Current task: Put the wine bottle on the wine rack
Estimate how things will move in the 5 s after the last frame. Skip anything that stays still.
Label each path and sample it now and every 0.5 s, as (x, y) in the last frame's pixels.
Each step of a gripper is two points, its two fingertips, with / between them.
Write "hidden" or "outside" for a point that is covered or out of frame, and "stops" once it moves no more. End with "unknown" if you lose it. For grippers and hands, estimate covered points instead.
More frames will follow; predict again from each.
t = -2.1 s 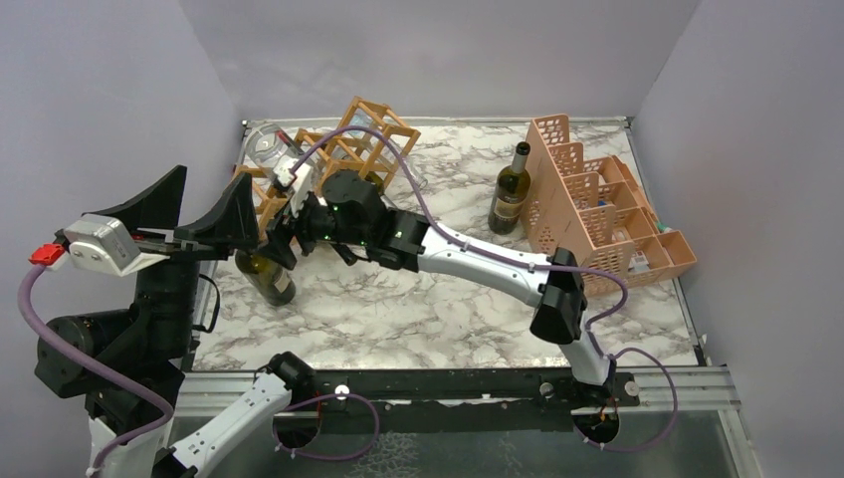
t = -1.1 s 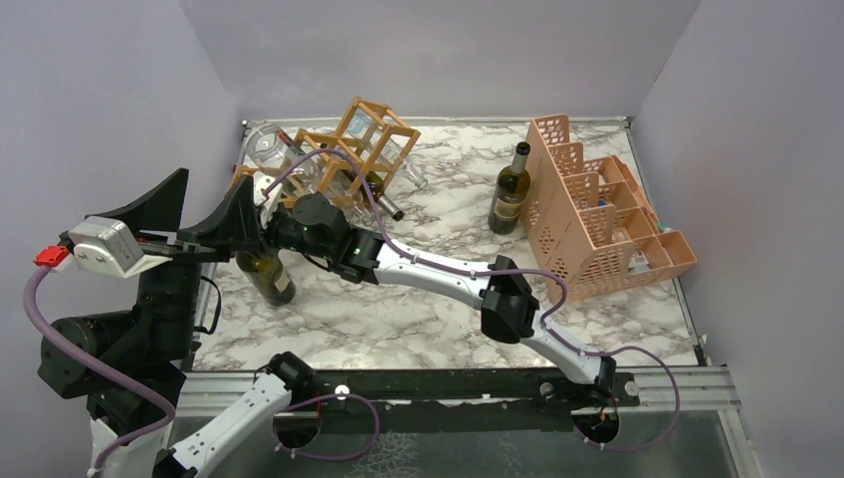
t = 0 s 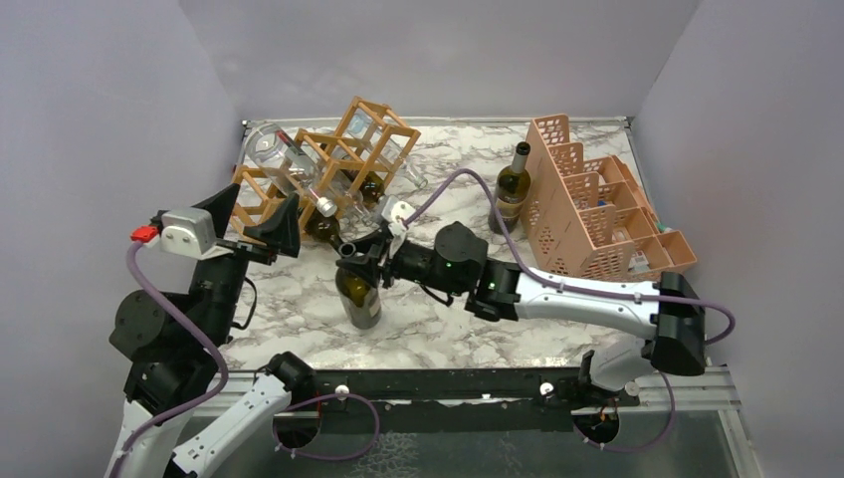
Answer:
green wine bottle with white label: (356, 289) (414, 279) (433, 273) (432, 273) (434, 266) (442, 253) (450, 235) (457, 198) (461, 189) (464, 192) (467, 194)
robot's left gripper: (240, 182)/(296, 192) (350, 224)/(384, 256) (403, 248)/(424, 279) (420, 248)/(439, 279) (437, 255)/(451, 283) (435, 240)/(451, 273) (452, 212)/(457, 248) (476, 180)/(473, 206) (486, 186)/(473, 202) (496, 199)/(478, 211) (499, 204)/(481, 215)
robot's right gripper: (337, 258)/(343, 246) (401, 238)/(411, 229) (432, 222)/(443, 217) (431, 222)/(442, 217) (437, 222)/(448, 215) (453, 231)/(484, 213) (504, 234)/(532, 217) (487, 251)/(517, 233) (479, 261)/(506, 249) (470, 272)/(490, 265) (475, 269)/(485, 267)

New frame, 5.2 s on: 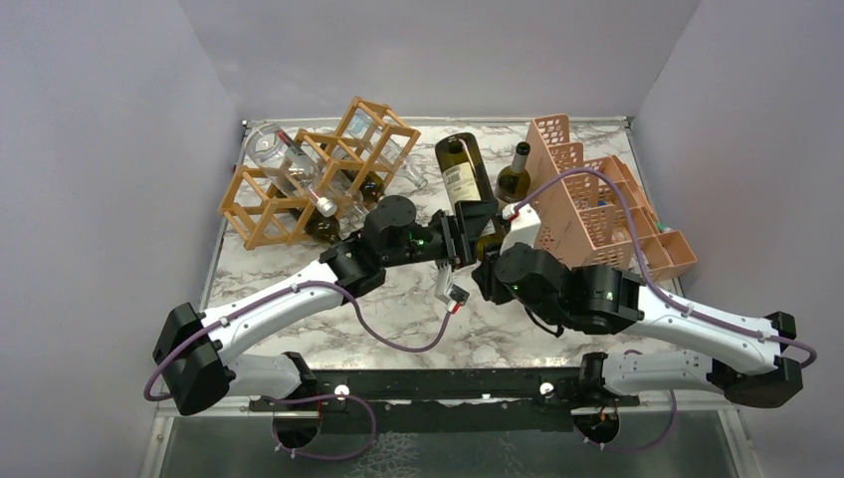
green wine bottle with white label: (468, 195) (478, 194) (488, 193) (446, 195) (397, 165) (357, 132) (352, 139) (351, 143) stops
robot's left gripper: (498, 205)/(481, 216) (476, 173)/(471, 201) (382, 131)/(426, 164) (348, 135)/(399, 155) (282, 141)/(336, 145) (257, 158)/(312, 155) (251, 175)/(307, 173) (262, 179)/(316, 181) (264, 180)/(318, 182) (268, 179)/(322, 182) (275, 183)/(328, 189)
robot's right gripper: (477, 269)/(488, 266) (495, 261)/(506, 258) (495, 260)/(507, 256) (471, 260)/(482, 256) (427, 229)/(437, 223) (387, 191)/(396, 185) (381, 193)/(390, 187) (383, 197)/(391, 191) (378, 192)/(390, 184) (373, 180)/(396, 166) (401, 163)/(429, 151)

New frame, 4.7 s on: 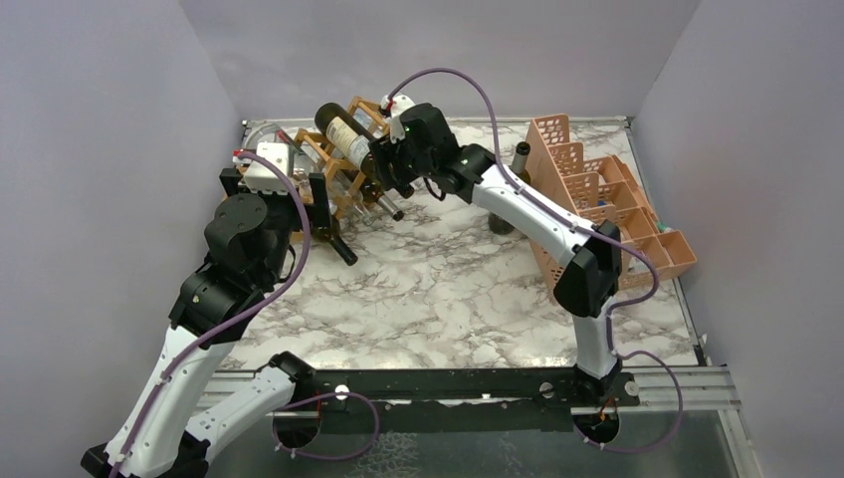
green wine bottle with brown label: (509, 194) (509, 194) (509, 194) (508, 194) (502, 204) (488, 245) (458, 272) (451, 279) (450, 272) (470, 236) (480, 204)
robot's left gripper: (268, 179)/(322, 183) (283, 186)/(334, 194) (311, 192)/(357, 198) (327, 195)/(370, 201) (355, 196)/(393, 207) (405, 224)/(431, 243) (440, 253)/(464, 278) (451, 258)/(471, 287) (454, 251)/(470, 280) (473, 217)/(480, 253) (501, 185)/(496, 211)
robot's right gripper: (377, 174)/(402, 160) (438, 147)/(469, 139) (507, 133)/(534, 133) (516, 153)/(532, 153) (506, 161)/(517, 159) (493, 201)/(502, 196) (472, 224)/(478, 218) (466, 230)/(471, 225) (470, 236)/(477, 223) (499, 232)/(515, 209) (512, 241)/(534, 227)

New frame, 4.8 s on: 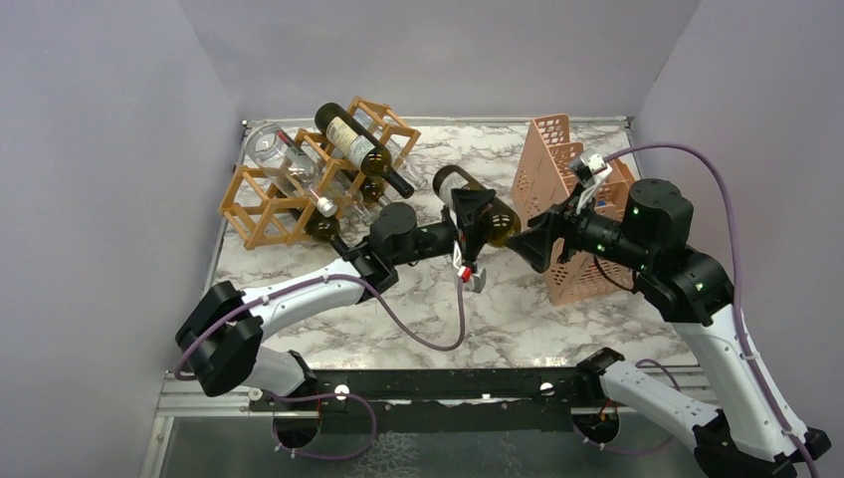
green wine bottle with brown label: (480, 209) (481, 195) (480, 194) (478, 194) (490, 189) (497, 189) (485, 206) (453, 239) (416, 274) (358, 282) (317, 273)
robot's left gripper: (496, 194)/(495, 224) (503, 188)/(492, 208) (504, 190)/(491, 209) (503, 191)/(488, 210) (504, 181)/(490, 205) (461, 172)/(470, 213) (428, 179)/(462, 216) (378, 141)/(427, 163) (370, 142)/(420, 163) (321, 144)/(375, 162) (277, 157)/(334, 171)
robot's right gripper: (508, 238)/(528, 222) (509, 244)/(523, 236) (498, 255)/(510, 249) (494, 258)/(501, 254) (502, 253)/(510, 249) (506, 248)/(514, 244) (497, 265)/(505, 262) (484, 285)/(490, 281) (453, 323)/(457, 315) (398, 334)/(404, 325) (351, 319)/(359, 311)

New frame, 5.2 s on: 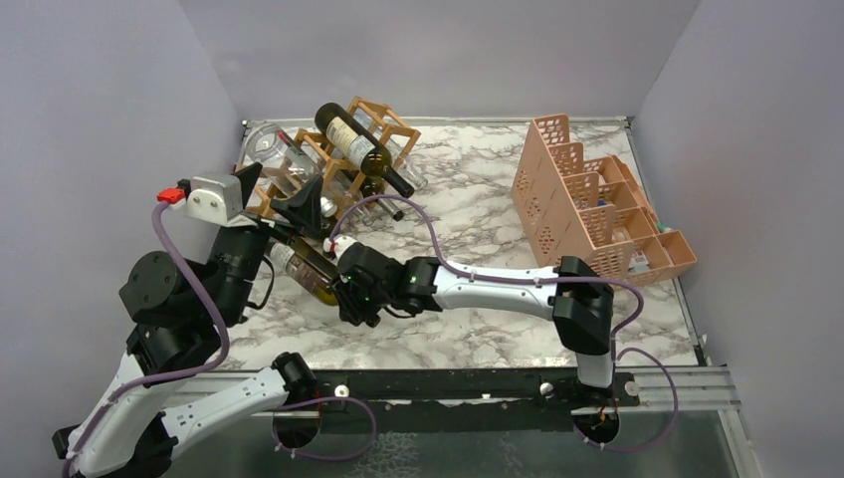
green wine bottle with brown label: (306, 268) (306, 260) (296, 249) (279, 230) (276, 225) (273, 221) stops
robot's left gripper: (263, 162)/(321, 175) (243, 169)/(301, 179) (245, 169)/(303, 178) (258, 165)/(316, 174) (256, 168)/(313, 176) (253, 172)/(310, 179) stops
robot's right gripper: (343, 315)/(351, 308) (339, 305)/(349, 298) (333, 293)/(343, 286) (323, 284)/(332, 276) (320, 280)/(329, 272) (308, 271)/(319, 262) (303, 266)/(315, 257) (297, 255)/(309, 245) (289, 240)/(299, 232) (299, 264)/(316, 248) (312, 274)/(325, 262)

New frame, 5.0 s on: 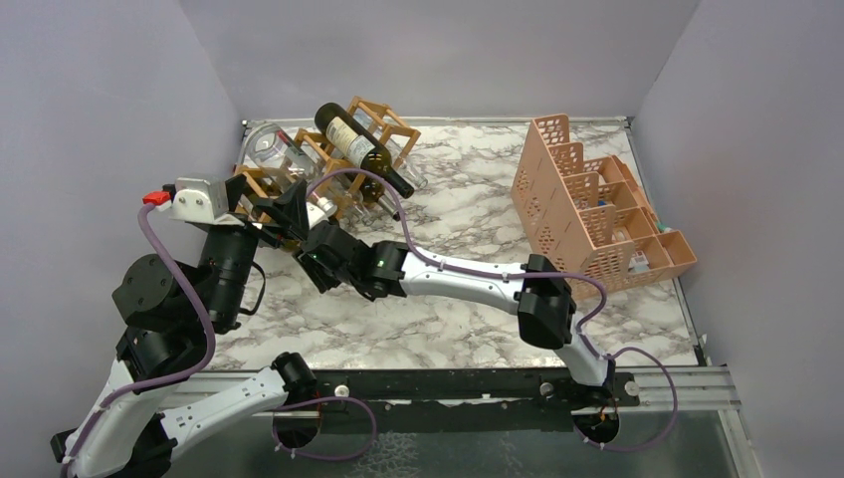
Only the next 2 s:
robot's left gripper: (247, 173)/(304, 179) (244, 174)/(301, 180) (237, 179)/(294, 183) (234, 206)/(287, 209) (234, 219)/(284, 224)
robot's right gripper: (312, 274)/(325, 262) (306, 265)/(315, 258) (320, 280)/(340, 260) (410, 272)/(434, 255) (515, 230)/(546, 223)

